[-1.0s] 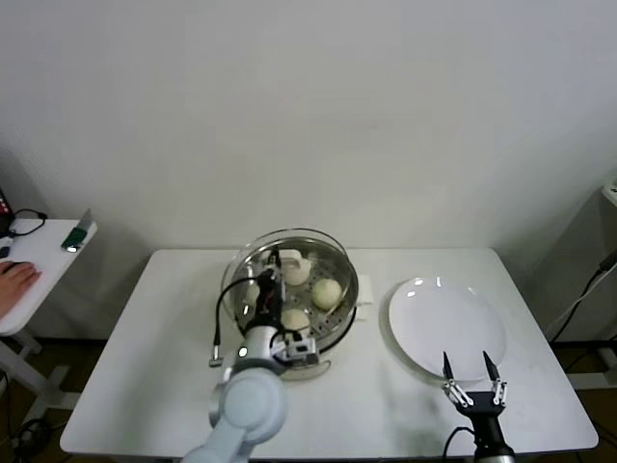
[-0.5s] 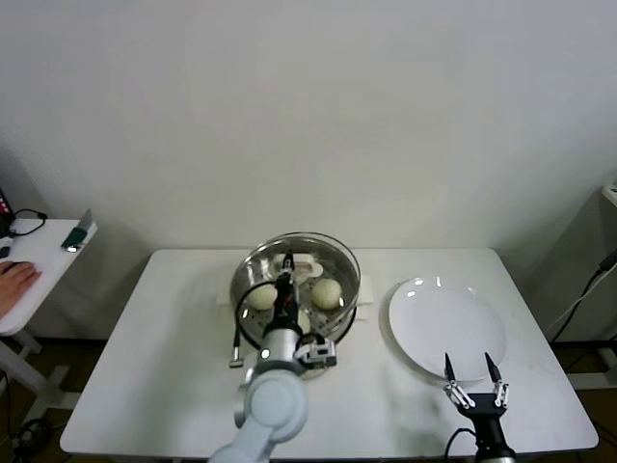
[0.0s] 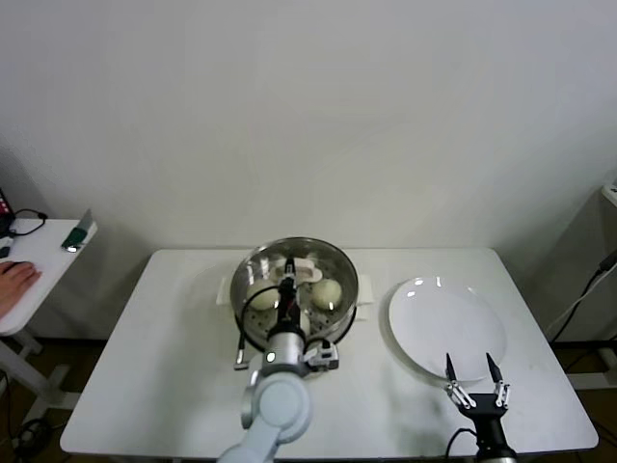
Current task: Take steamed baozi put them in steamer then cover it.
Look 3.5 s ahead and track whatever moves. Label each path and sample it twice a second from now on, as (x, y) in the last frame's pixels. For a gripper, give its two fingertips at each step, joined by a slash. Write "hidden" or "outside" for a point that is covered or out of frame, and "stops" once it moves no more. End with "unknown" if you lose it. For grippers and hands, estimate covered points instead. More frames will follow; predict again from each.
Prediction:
robot's left gripper: (292, 254)/(293, 256) (295, 256)/(295, 259) (294, 257)/(294, 259) (292, 254)/(295, 267) (285, 249)/(294, 278) (248, 245)/(277, 272) (158, 276)/(206, 287) (152, 322)/(196, 323)

